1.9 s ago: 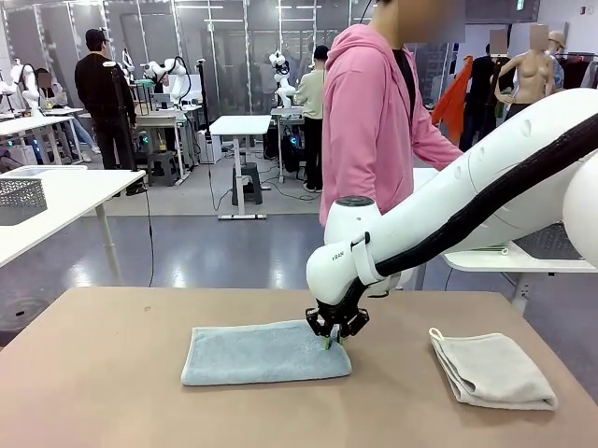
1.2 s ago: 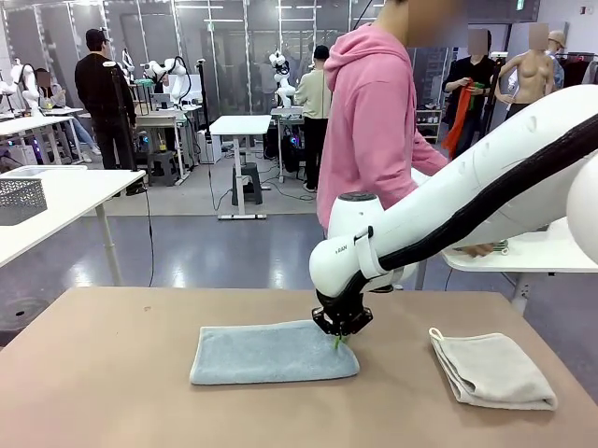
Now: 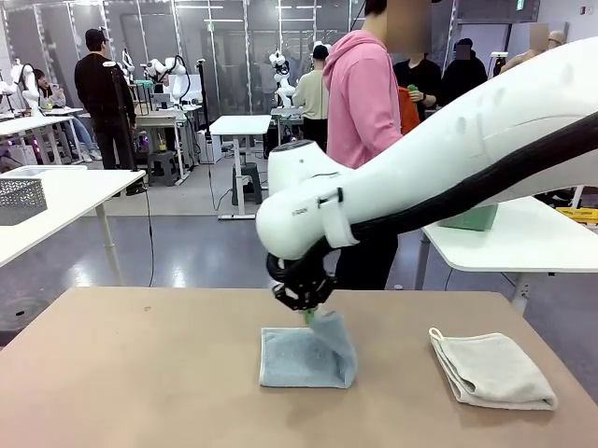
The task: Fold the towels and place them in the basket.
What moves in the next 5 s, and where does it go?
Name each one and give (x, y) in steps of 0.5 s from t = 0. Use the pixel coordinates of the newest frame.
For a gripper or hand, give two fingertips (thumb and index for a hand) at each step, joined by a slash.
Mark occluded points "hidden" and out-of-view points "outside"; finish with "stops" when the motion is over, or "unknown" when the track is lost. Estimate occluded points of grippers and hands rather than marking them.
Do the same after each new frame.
light blue towel: (310, 353) (298, 354) stops
hand on the left: (473, 195)/(477, 207) outside outside outside outside outside (387, 241)/(378, 251) (387, 247)/(378, 257) (391, 249)/(385, 260) (363, 247)/(357, 257) (308, 247)/(303, 255)
hand on the right: outside outside outside outside outside (404, 236)/(400, 245) outside outside outside outside (378, 238)/(381, 249)
robot's right gripper: (315, 318)/(313, 318) (285, 332)/(266, 334) (279, 330)/(257, 332) (294, 323)/(255, 324) (288, 324)/(249, 325) (288, 324)/(250, 325) (307, 315)/(268, 312) (356, 331)/(322, 317) (346, 349)/(318, 329) (342, 360)/(316, 339) (321, 351)/(317, 348)

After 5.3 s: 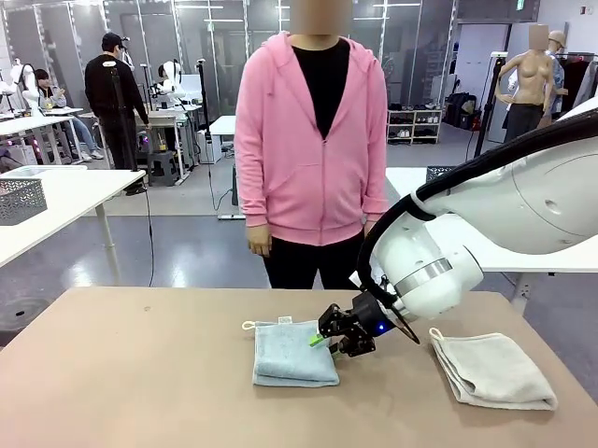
light blue towel: (294, 354) (289, 355) (288, 355) (304, 349) (346, 333) (387, 318) (429, 319) (465, 327) (480, 345) (491, 358) (491, 358)
hand on the left: (270, 249)/(266, 258) (231, 245)/(228, 251) (248, 254)/(244, 262) (262, 263)/(258, 270) (271, 270)/(267, 277) (281, 277)/(277, 283) (266, 281)/(262, 288) (248, 284)/(243, 293) (240, 286)/(235, 295) (254, 285)/(249, 293) (259, 284)/(254, 292)
hand on the right: (365, 240)/(367, 251) (335, 252)/(337, 259) (344, 254)/(347, 262) (356, 257)/(360, 266) (372, 263)/(376, 272) (388, 269)/(392, 279) (377, 278)/(380, 287) (359, 285)/(363, 292) (346, 279)/(349, 287) (351, 277)/(353, 285) (357, 277)/(359, 285)
robot's right gripper: (322, 353)/(313, 345) (316, 351)/(314, 350) (316, 352)/(315, 351) (316, 351)/(315, 350) (323, 297)/(322, 296) (383, 285)/(381, 285) (449, 289)/(448, 289) (470, 298)/(468, 298) (511, 319)/(485, 322) (540, 323)/(506, 329) (540, 323)/(505, 329)

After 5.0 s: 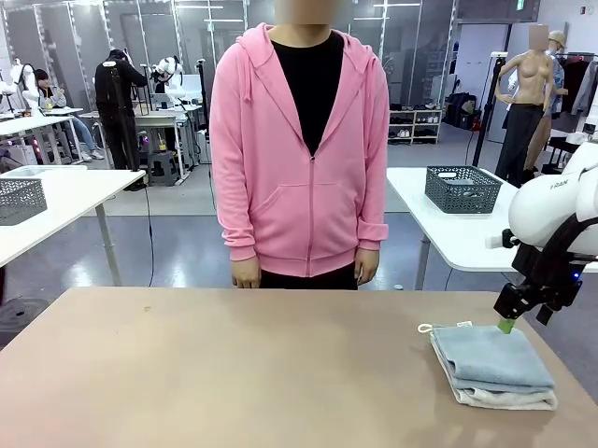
light blue towel: (491, 358) (491, 358) (491, 358) (491, 358) (491, 358) (491, 358) (491, 358) (480, 353) (461, 263) (441, 191) (464, 175)
beige towel: (494, 371) (494, 371) (494, 371) (494, 371) (494, 371) (494, 371) (494, 371) (482, 367) (463, 275) (440, 196) (459, 179)
hand on the left: (259, 284)/(254, 292) (258, 282)/(253, 290) (255, 282)/(250, 290) (240, 284)/(235, 292) (242, 284)/(237, 292) (257, 282)/(252, 289) (271, 269)/(267, 277) (274, 266)/(271, 274) (274, 285)/(269, 293) (319, 286)/(311, 296) (374, 258)/(365, 268)
hand on the right: (357, 277)/(359, 285) (355, 277)/(357, 285) (351, 276)/(353, 284) (337, 275)/(340, 283) (378, 279)/(385, 286) (455, 278)/(468, 287) (509, 354)/(541, 360) (496, 353)/(534, 363) (462, 240)/(475, 243) (429, 173)/(442, 175) (444, 163)/(457, 160)
robot's right gripper: (540, 323)/(505, 329) (540, 323)/(505, 329) (543, 308)/(508, 315) outside/(576, 206) outside outside outside stops

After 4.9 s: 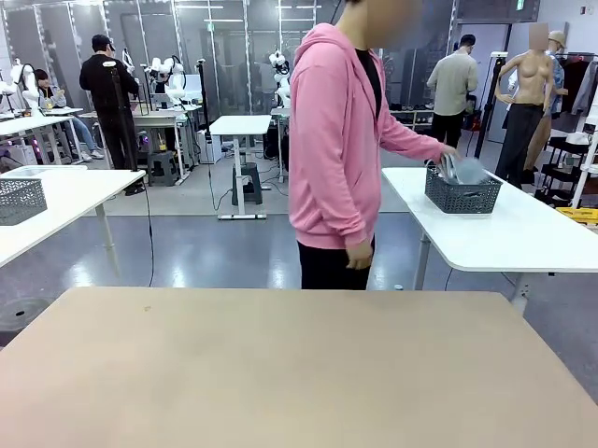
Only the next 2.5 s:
hand on the left: (371, 259)/(362, 269) (387, 254)/(377, 263) (394, 251)/(384, 259) (367, 253)/(357, 262) (340, 255)/(330, 264) (323, 257)/(314, 266)
hand on the right: (446, 163)/(460, 161) (435, 163)/(446, 159) (420, 167)/(427, 163) (384, 189)/(389, 189) (348, 212)/(352, 216) (326, 225)/(329, 231)

